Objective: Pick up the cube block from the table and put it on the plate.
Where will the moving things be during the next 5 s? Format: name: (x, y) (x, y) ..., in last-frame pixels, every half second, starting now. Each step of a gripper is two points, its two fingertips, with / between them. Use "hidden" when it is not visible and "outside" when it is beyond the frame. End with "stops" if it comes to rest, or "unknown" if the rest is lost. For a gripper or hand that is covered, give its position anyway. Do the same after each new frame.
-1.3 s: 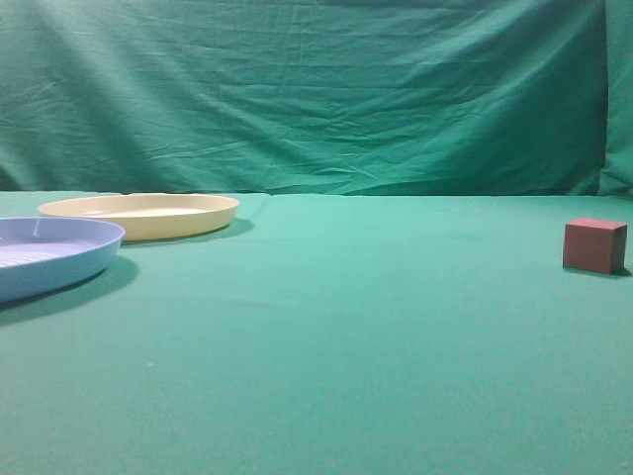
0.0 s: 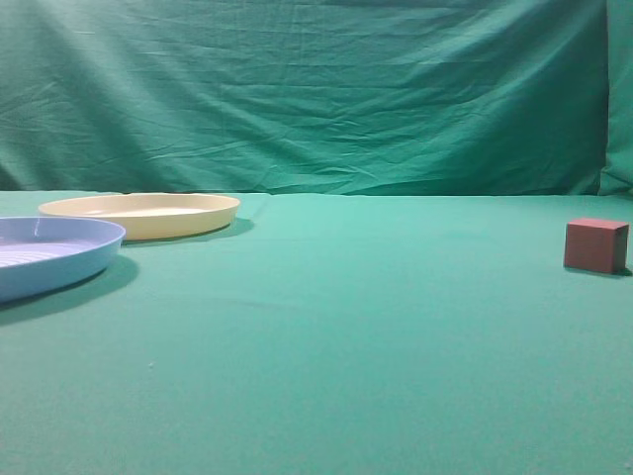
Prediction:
reddish-brown cube: (595, 245) (595, 245) (595, 245) (595, 245) (593, 241) (526, 178) (278, 113) (151, 185) (140, 207) stops
robot's right gripper: outside outside outside outside (567, 242)/(630, 236) (534, 187)/(559, 185) (225, 82)/(248, 83) (124, 171)/(169, 168) (151, 57)/(174, 59) outside outside

